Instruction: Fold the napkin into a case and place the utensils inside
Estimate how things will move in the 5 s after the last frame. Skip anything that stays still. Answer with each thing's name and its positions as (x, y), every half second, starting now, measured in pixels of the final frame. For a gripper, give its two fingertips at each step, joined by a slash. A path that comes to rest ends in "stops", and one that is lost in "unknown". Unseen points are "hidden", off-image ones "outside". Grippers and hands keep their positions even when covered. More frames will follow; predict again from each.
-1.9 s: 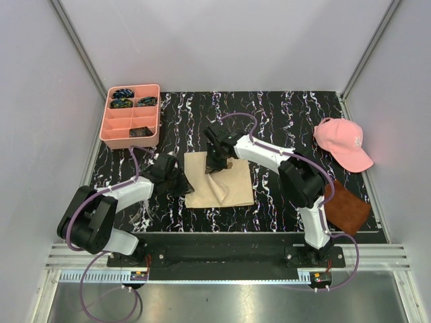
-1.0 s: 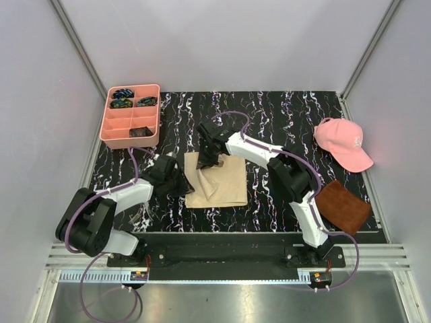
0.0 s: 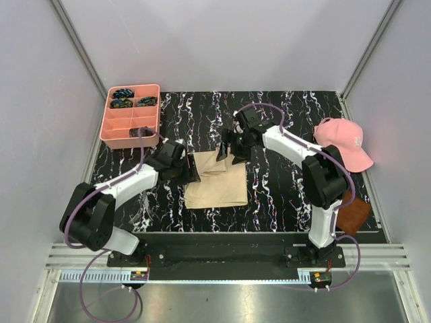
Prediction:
robot's left gripper: (187, 183)/(199, 180) (187, 184)/(199, 182) (189, 177)/(202, 175) (190, 180)/(202, 178) (196, 177)/(198, 176) (197, 185)/(197, 184) (181, 180)/(192, 174) (190, 157)/(200, 152) (176, 163)/(188, 160) (179, 157)/(190, 153) (182, 158)/(186, 157)
robot's right gripper: (218, 160)/(232, 163) (218, 163)/(230, 166) (219, 166)/(225, 168) (221, 166)/(223, 166) (215, 162)/(215, 162) (198, 152)/(198, 152) (190, 148)/(200, 157) (220, 169)/(226, 171) (239, 195)/(242, 196) (242, 192)/(243, 193) (248, 187)/(248, 187)

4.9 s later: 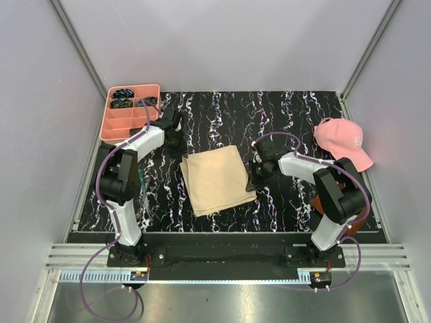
robot's right gripper: (247, 190)/(247, 190) (207, 188)/(215, 185) (196, 204)/(202, 201) (193, 209)/(201, 204) (196, 209)/(200, 206) (198, 207)/(198, 207) (198, 203)/(198, 203) (202, 201)/(202, 201) (203, 198)/(203, 198) (208, 201)/(208, 201) (205, 205)/(205, 205)

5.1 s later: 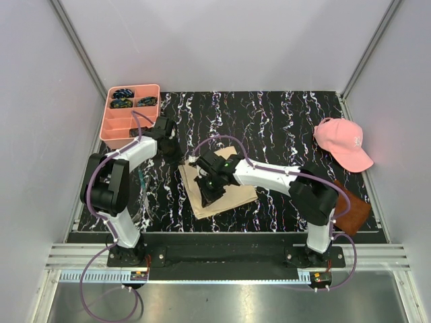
beige cloth napkin: (218, 182) (217, 182) (217, 182) (216, 183) (213, 184) (211, 185) (212, 184) (213, 182) (216, 181) (224, 175) (232, 170)
robot's left gripper: (184, 163)/(184, 163) (181, 164)/(184, 163) (178, 159)/(183, 157) (183, 157)/(185, 157) (183, 172)/(184, 171) (176, 168)/(181, 166) (176, 173)/(178, 172) (171, 166)/(181, 162) (171, 166)/(182, 161) (183, 171)/(193, 166) (196, 178)/(199, 176)
robot's right gripper: (205, 205)/(205, 205) (196, 209)/(199, 208) (196, 206)/(203, 203) (196, 210)/(196, 210) (197, 216)/(197, 216) (199, 217)/(199, 217) (206, 214)/(206, 214) (241, 176)/(246, 177) (251, 179)/(253, 180) (255, 149)/(268, 152) (252, 188)/(261, 191)

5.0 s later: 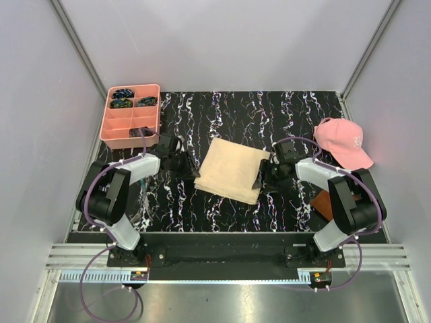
robot's left gripper: (195, 177)/(200, 175) (199, 182)/(200, 181) (201, 190)/(202, 189) (202, 191)/(204, 190) (203, 191)/(204, 190) (203, 191)/(204, 190) (203, 191)/(204, 190) (203, 191)/(204, 190) (202, 191)/(203, 191) (202, 190)/(202, 190) (203, 198)/(203, 198)
robot's right gripper: (253, 188)/(262, 191) (249, 187)/(257, 191) (259, 190)/(271, 195) (258, 198)/(264, 200) (256, 198)/(260, 200) (257, 199)/(259, 200) (257, 198)/(259, 199) (255, 198)/(256, 199) (255, 196)/(255, 196) (257, 190)/(257, 190) (262, 192)/(262, 192)

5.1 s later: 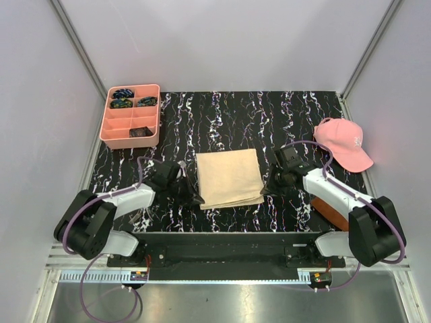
robot's left gripper: (204, 201)/(204, 201) (197, 205)/(203, 202) (205, 170)/(206, 170) (200, 165)/(201, 165) (200, 164)/(200, 164) (200, 164)/(200, 164) (194, 163)/(200, 160) (213, 190)/(213, 190) (206, 200)/(207, 200) (205, 202)/(206, 202) (202, 206)/(202, 206)
robot's right gripper: (263, 193)/(263, 193) (263, 199)/(267, 200) (239, 177)/(251, 181) (199, 171)/(200, 171) (196, 188)/(196, 188) (194, 205)/(194, 205) (207, 197)/(221, 200) (261, 199)/(272, 203) (263, 197)/(268, 199) (261, 195)/(267, 197) (263, 196)/(263, 196)

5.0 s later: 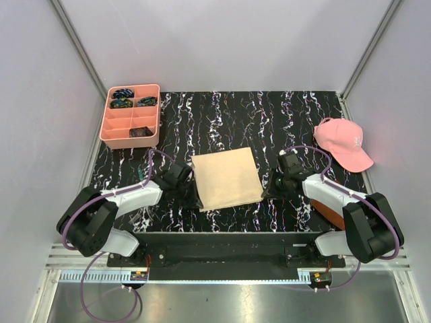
robot's right gripper: (263, 196)/(263, 196) (240, 185)/(240, 185) (205, 162)/(205, 162) (198, 160)/(198, 160) (194, 158)/(201, 161) (230, 143)/(240, 149) (237, 147)/(246, 152) (241, 150)/(247, 154) (241, 150)/(246, 154) (244, 153)/(244, 153) (241, 149)/(250, 153)

